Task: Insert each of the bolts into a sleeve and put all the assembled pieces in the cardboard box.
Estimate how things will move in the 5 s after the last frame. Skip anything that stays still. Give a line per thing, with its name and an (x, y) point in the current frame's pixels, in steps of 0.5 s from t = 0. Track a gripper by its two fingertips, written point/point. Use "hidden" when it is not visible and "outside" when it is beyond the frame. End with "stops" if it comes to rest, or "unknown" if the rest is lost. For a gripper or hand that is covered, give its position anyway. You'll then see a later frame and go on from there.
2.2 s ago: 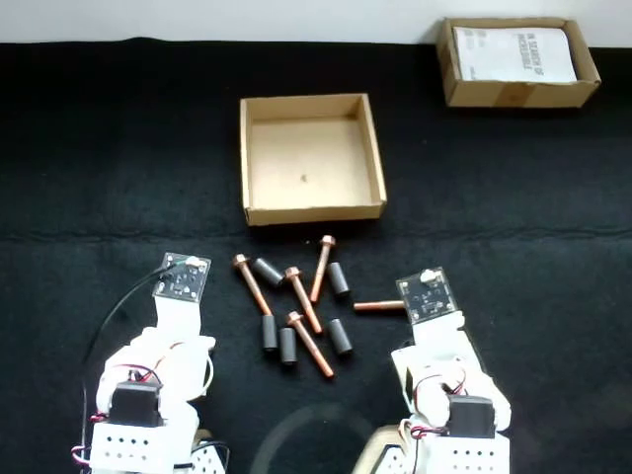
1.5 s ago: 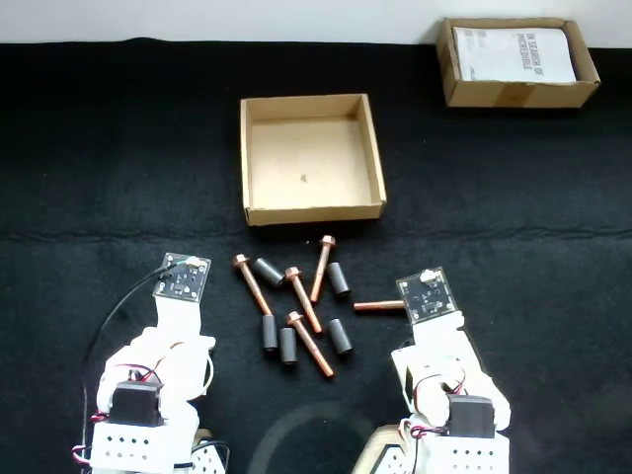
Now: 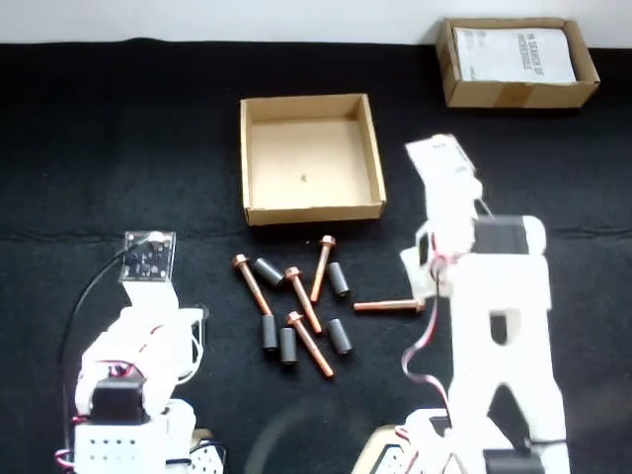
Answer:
black cylindrical sleeve: (338, 278) (338, 278) (338, 278) hidden hidden hidden hidden hidden hidden hidden (471, 265)
copper flange bolt: (322, 268) (322, 268) (322, 268) (322, 268) (322, 268) (322, 268) (322, 268) (322, 268) (321, 267) (315, 262) (318, 232)
left gripper: (164, 319)/(201, 312) (152, 311)/(196, 307) (145, 308)/(193, 308) (146, 314)/(193, 317) (148, 320)/(193, 326) (177, 280)/(223, 285) (263, 256)/(301, 266) (304, 260)/(336, 273) (311, 256)/(340, 266) (312, 251)/(324, 255) (315, 216)/(328, 220)
right gripper: (423, 272)/(454, 265) (367, 278)/(400, 267) (333, 282)/(364, 270) (331, 282)/(356, 273) (330, 281)/(349, 276) (389, 214)/(408, 210) (457, 221)/(478, 220) (482, 285)/(503, 287) (485, 297)/(507, 299) (485, 291)/(506, 293) (462, 269)/(484, 269)

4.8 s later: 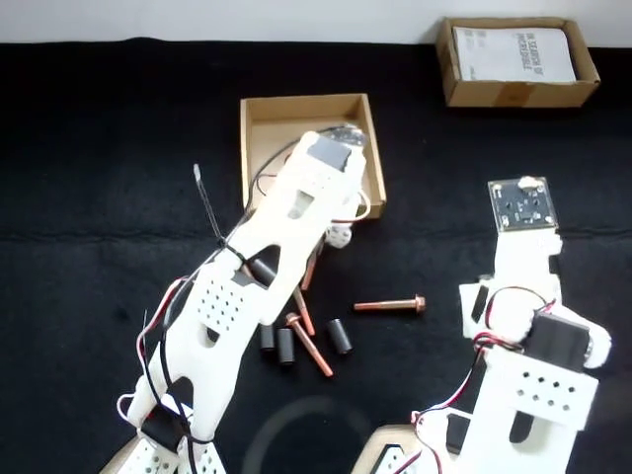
black cylindrical sleeve: (486, 282) (449, 238) (395, 233) (350, 260) (337, 278) (333, 270) (334, 270) (336, 271) (339, 272) (358, 244) (374, 209)
copper flange bolt: (313, 258) (326, 193) (288, 214) (280, 201) (298, 205) (325, 211) (330, 215) (335, 230) (340, 251) (357, 231) (364, 176)
left gripper: (311, 247)/(323, 251) (322, 170)/(335, 174) (282, 188)/(297, 192) (272, 197)/(290, 203) (289, 199)/(308, 206) (315, 200)/(333, 207) (320, 205)/(338, 212) (317, 220)/(352, 236) (308, 240)/(373, 272) (269, 242)/(345, 274) (203, 242)/(261, 256)
right gripper: (478, 285)/(500, 286) (438, 244)/(461, 243) (380, 239)/(406, 236) (334, 261)/(361, 259) (321, 280)/(348, 271) (316, 275)/(343, 262) (317, 277)/(343, 262) (320, 273)/(346, 260) (324, 266)/(351, 258) (340, 235)/(370, 228) (350, 182)/(378, 175)

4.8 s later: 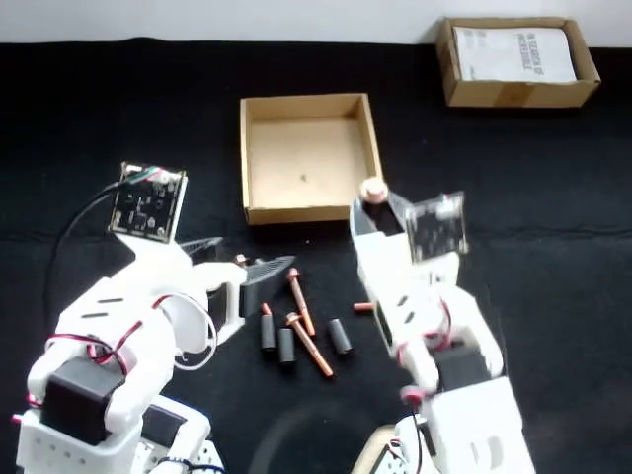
black cylindrical sleeve: (374, 209) hidden hidden hidden hidden hidden hidden (327, 200) stops
copper flange bolt: (373, 197) (350, 145) (334, 107) hidden hidden hidden hidden (320, 200) stops
left gripper: (221, 240)/(294, 259) (175, 245)/(212, 253) (139, 249)/(149, 250) (134, 252)/(143, 253) (135, 254)/(144, 255) (136, 258)/(145, 259) (140, 268)/(149, 269) (144, 278)/(153, 280) (145, 282)/(155, 284) (145, 283)/(155, 285) (148, 288)/(158, 290)
right gripper: (357, 200)/(387, 194) (340, 155)/(364, 148) (326, 133)/(345, 124) (319, 171)/(338, 158) (312, 178)/(339, 162) (309, 194)/(340, 178) (317, 277)/(349, 260) (323, 340)/(355, 320) (325, 348)/(357, 328) stops

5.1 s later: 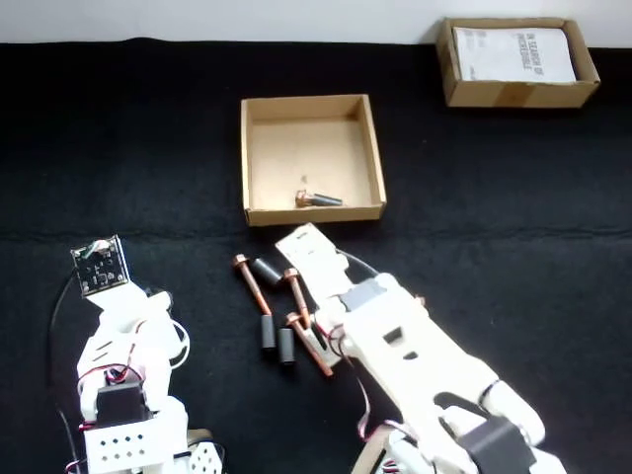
black cylindrical sleeve: hidden (339, 337) hidden hidden hidden (447, 273) (518, 306) hidden hidden hidden hidden
left gripper: (149, 289)/(159, 291) (149, 289)/(159, 291) (149, 289)/(159, 291) (149, 289)/(159, 291) (157, 274)/(169, 276) (206, 275)/(220, 279) (290, 276)/(302, 292) (338, 263)/(342, 295) (370, 281)/(372, 314) (392, 276)/(398, 312) (402, 275)/(407, 312)
right gripper: (326, 348)/(357, 328) (327, 342)/(352, 329) (330, 327)/(352, 316) (332, 312)/(352, 303) (365, 279)/(388, 271) (431, 274)/(463, 273) (519, 316)/(554, 325) (578, 345)/(600, 356) (609, 350)/(626, 367) stops

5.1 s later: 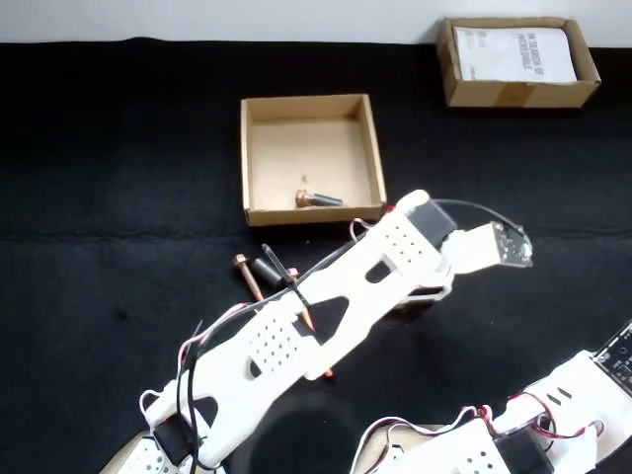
black cylindrical sleeve: hidden hidden hidden hidden hidden hidden (387, 268) (358, 256) (346, 251) (346, 252) hidden
copper flange bolt: (391, 305) hidden hidden hidden (395, 274) hidden hidden (297, 144) (325, 161) (355, 182) (368, 201)
left gripper: (403, 275)/(408, 312) (399, 273)/(403, 305) (398, 273)/(402, 294) (401, 270)/(404, 283) (387, 237)/(391, 249) (347, 164)/(356, 175) (312, 110)/(326, 119) (296, 137)/(312, 143) (317, 154)/(334, 161) (349, 168)/(366, 176) (361, 190)/(379, 199)
right gripper: (609, 349)/(626, 366) (609, 348)/(626, 366) (609, 348)/(626, 365) (609, 348)/(626, 365) (567, 332)/(586, 346) (461, 294)/(485, 299) (371, 260)/(399, 258) (342, 248)/(369, 242) (330, 244)/(357, 237) stops

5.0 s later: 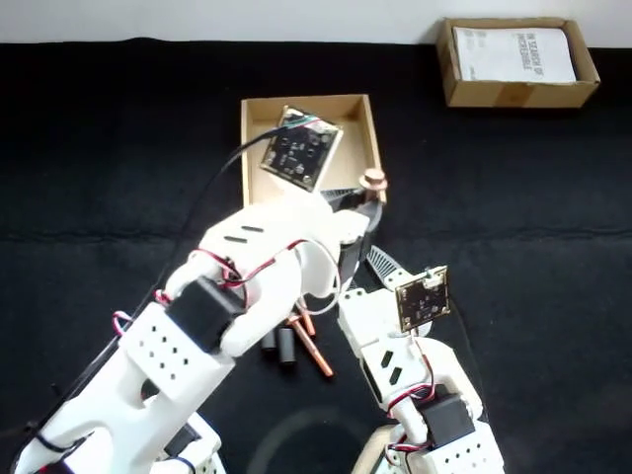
black cylindrical sleeve: hidden (349, 253) (351, 253) (356, 253) (361, 253) (378, 226) (374, 155) hidden hidden hidden hidden
copper flange bolt: (368, 201) (359, 197) (357, 205) (360, 221) (362, 237) (378, 214) (374, 146) hidden hidden hidden hidden
left gripper: (361, 190)/(379, 199) (352, 185)/(369, 195) (339, 196)/(361, 212) (324, 217)/(356, 243) (309, 238)/(351, 274) (252, 240)/(307, 270) (165, 248)/(225, 254) (120, 283)/(171, 266) (118, 303)/(162, 280) (124, 309)/(164, 289) (133, 321)/(159, 310)
right gripper: (332, 246)/(358, 239) (332, 246)/(358, 239) (335, 245)/(362, 238) (339, 242)/(368, 237) (344, 240)/(374, 236) (359, 213)/(391, 210) (358, 150)/(387, 146) (349, 138)/(371, 133) (339, 153)/(367, 145) (324, 163)/(363, 151) (305, 200)/(341, 185)

